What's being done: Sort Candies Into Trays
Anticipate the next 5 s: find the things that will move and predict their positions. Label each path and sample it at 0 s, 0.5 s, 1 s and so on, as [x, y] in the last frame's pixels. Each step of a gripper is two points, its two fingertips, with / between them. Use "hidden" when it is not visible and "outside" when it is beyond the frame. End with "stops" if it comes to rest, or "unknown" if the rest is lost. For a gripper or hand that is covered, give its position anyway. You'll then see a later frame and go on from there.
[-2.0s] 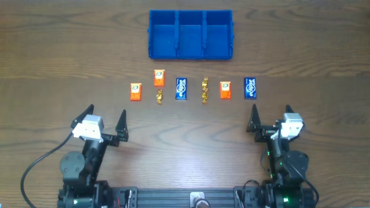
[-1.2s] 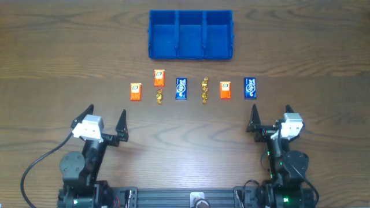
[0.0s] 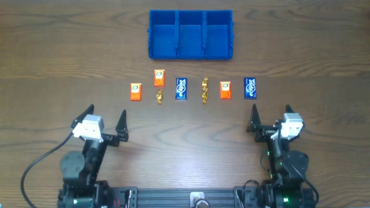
orange Tic Tac box: [136, 92] [136, 92] [136, 92] [136, 92] [136, 92] [136, 92] hidden hidden hidden hidden [162, 47]
robot's left gripper: [98, 102]/[128, 110] [93, 63]/[124, 66] [125, 82]/[150, 84] [127, 87]/[150, 88] [132, 88]/[147, 88] [141, 84]/[148, 84] [159, 13]/[169, 12] [158, 19]/[167, 19] [159, 17]/[168, 17] [158, 19]/[169, 19] [153, 27]/[181, 27]

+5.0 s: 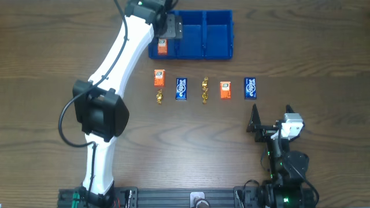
orange Tic Tac box: [160, 78] [160, 78] hidden hidden hidden hidden hidden hidden hidden hidden [164, 38]
robot's left gripper: [153, 27]/[181, 27] [157, 66]/[184, 65] [152, 77]/[175, 75] [154, 77]/[175, 77] [157, 77]/[172, 78] [162, 77]/[169, 78] [165, 66]/[173, 67] [164, 27]/[173, 27] [161, 30]/[169, 30] [160, 30]/[169, 30] [151, 28]/[178, 29]

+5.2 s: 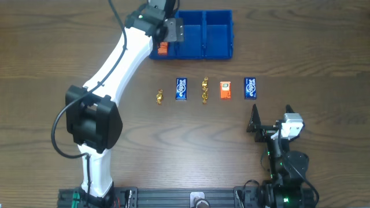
orange Tic Tac box: [225, 90] [225, 90] [225, 90] [225, 90] hidden hidden hidden hidden hidden [162, 34] [162, 38]
robot's left gripper: [156, 24]/[183, 25] [218, 67]/[243, 70] [223, 81]/[245, 82] [223, 86]/[240, 87] [227, 88]/[236, 89] [224, 85]/[233, 86] [173, 11]/[184, 10] [160, 15]/[169, 15] [163, 17]/[172, 17] [159, 20]/[168, 20] [159, 20]/[171, 20]

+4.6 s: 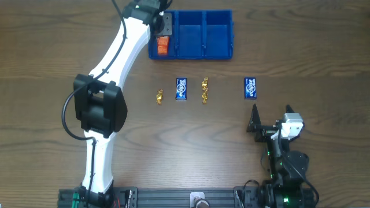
orange Tic Tac box: [162, 34] [162, 39] stops
robot's left gripper: [160, 21]/[169, 21] [156, 19]/[174, 19] outside outside [55, 78]/[93, 80] [92, 97]/[124, 105] [94, 101]/[125, 108] stops
robot's right gripper: [256, 105]/[286, 105] [256, 105]/[286, 105] [256, 105]/[286, 105] [256, 105]/[286, 105] [256, 105]/[286, 105] [256, 105]/[286, 105] [256, 105]/[286, 105] [256, 105]/[286, 105] [256, 105]/[286, 105] [258, 97]/[289, 98] [253, 69]/[284, 68]

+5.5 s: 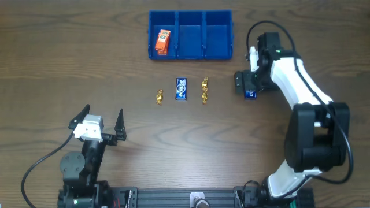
blue Eclipse gum pack: [250, 88] [250, 88] [250, 88] [250, 88] hidden hidden hidden hidden hidden [194, 45] [194, 45]
robot's right gripper: [238, 87]/[263, 85] [240, 91]/[260, 91] [245, 91]/[257, 91] [246, 90]/[252, 90] [207, 26]/[215, 26] [187, 29]/[194, 29] [186, 29]/[195, 29] [179, 34]/[206, 34] [170, 69]/[198, 68] [172, 91]/[197, 90] [173, 93]/[191, 93]

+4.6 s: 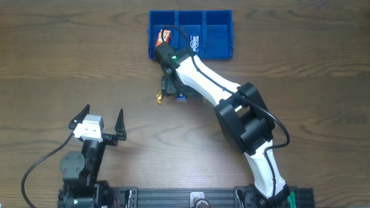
blue Eclipse gum pack: [182, 89] [182, 89] [182, 89] hidden hidden hidden hidden hidden hidden [184, 35] [184, 35]
robot's right gripper: [172, 93]/[197, 93] [174, 93]/[190, 93] [178, 93]/[186, 93] [178, 67]/[187, 67] [198, 17]/[208, 17] [194, 27]/[202, 27] [188, 31]/[197, 31] [189, 31]/[198, 31] [180, 32]/[207, 34] [165, 60]/[194, 56] [147, 99]/[172, 95]

